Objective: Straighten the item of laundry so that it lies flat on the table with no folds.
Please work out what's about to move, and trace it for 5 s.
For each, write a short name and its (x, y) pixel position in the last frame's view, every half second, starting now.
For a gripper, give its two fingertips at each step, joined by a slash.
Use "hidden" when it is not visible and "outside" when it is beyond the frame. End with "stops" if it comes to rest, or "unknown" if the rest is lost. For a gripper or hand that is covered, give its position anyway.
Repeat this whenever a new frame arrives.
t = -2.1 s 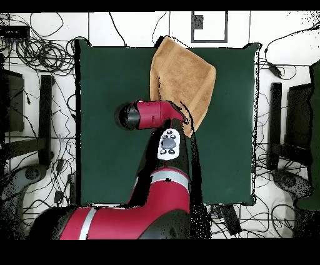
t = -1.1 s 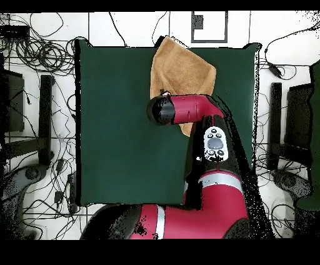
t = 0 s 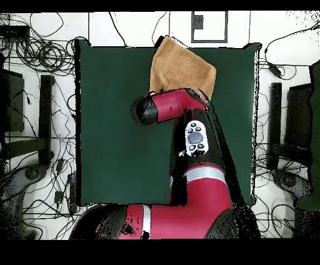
robot gripper: (154, 104)/(163, 103) (154, 97)/(164, 97) (156, 90)/(166, 89) (154, 88)/(164, 87) (145, 89)/(155, 88) (136, 92)/(146, 90) (140, 94)/(150, 93) (147, 97)/(157, 95) (150, 98)/(160, 97) (150, 99)/(160, 98) (148, 100)/(158, 99)

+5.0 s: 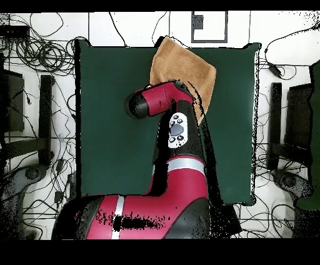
robot gripper: (148, 100)/(158, 99) (144, 102)/(154, 100) (138, 101)/(148, 100) (142, 101)/(151, 100) (148, 104)/(157, 103) (143, 107)/(153, 105) (143, 105)/(153, 104) (146, 103)/(150, 102) (146, 101)/(149, 101) (146, 102)/(148, 101) (146, 106)/(148, 105)

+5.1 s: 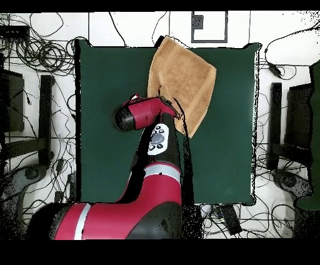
tan towel: (181, 85) (180, 87) (178, 92) stops
robot gripper: (146, 107)/(148, 106) (144, 111)/(147, 111) (142, 116)/(144, 116) (138, 120)/(143, 119) (133, 123)/(142, 122) (133, 124)/(143, 123) (136, 122)/(146, 121) (138, 119)/(147, 118) (138, 117)/(144, 116) (139, 115)/(141, 114) (139, 115)/(141, 114)

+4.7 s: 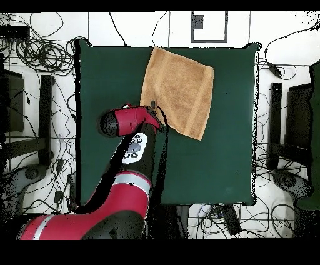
robot gripper: (138, 115)/(141, 114) (139, 115)/(142, 114) (139, 115)/(142, 115) (138, 116)/(141, 116) (134, 119)/(142, 118) (130, 122)/(140, 121) (127, 122)/(137, 121) (127, 122)/(137, 121) (153, 95)/(162, 96) (169, 77)/(178, 78) (161, 74)/(171, 75)

